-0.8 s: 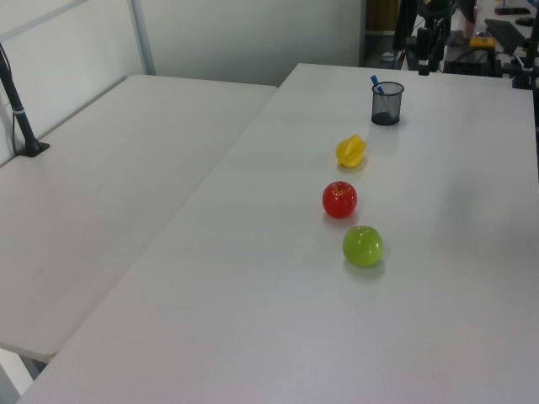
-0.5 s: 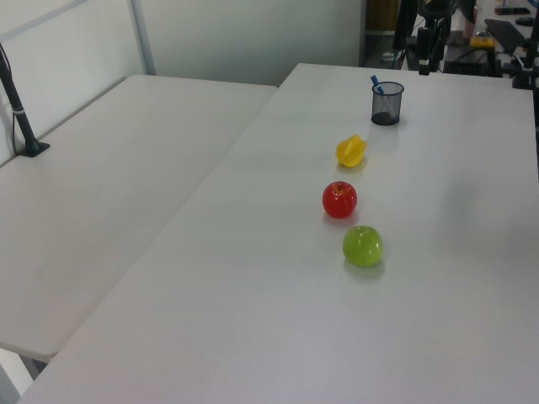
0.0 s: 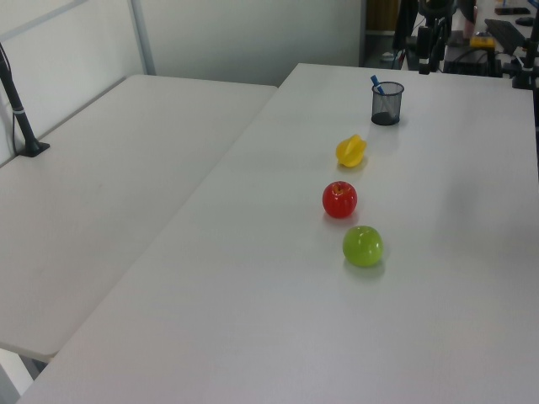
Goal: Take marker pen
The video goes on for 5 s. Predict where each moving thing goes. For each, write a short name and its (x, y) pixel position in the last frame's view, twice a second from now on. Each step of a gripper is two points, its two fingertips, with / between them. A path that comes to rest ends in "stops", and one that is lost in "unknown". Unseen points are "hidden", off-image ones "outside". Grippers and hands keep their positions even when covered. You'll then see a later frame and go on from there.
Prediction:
blue and white marker pen: (383, 98) (383, 98) (383, 98) (383, 98) (383, 98) (383, 98) (383, 98) (383, 98) (383, 90) (387, 66) (398, 51)
gripper: (437, 60)/(424, 73) (434, 55)/(419, 66) (426, 34)/(407, 43) (403, 40)/(381, 47) (392, 56)/(370, 63) (381, 67)/(363, 74) (376, 73)/(363, 79) (372, 79)/(364, 82) (370, 76)/(366, 78) (373, 43)/(370, 44) (382, 24)/(379, 25)

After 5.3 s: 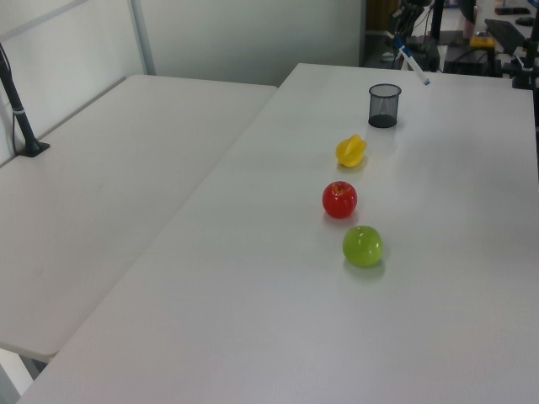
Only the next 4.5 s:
blue and white marker pen: (412, 61) (435, 91) (447, 126) (447, 156) (441, 178) (435, 189) (431, 196) stops
gripper: (389, 42)/(386, 43) (405, 80)/(403, 82) (413, 120)/(412, 123) (410, 160)/(409, 164) (410, 176)/(409, 179) (405, 182)/(403, 187) (401, 182)/(398, 189) (399, 144)/(389, 162) (420, 100)/(408, 115) (432, 77)/(419, 91)

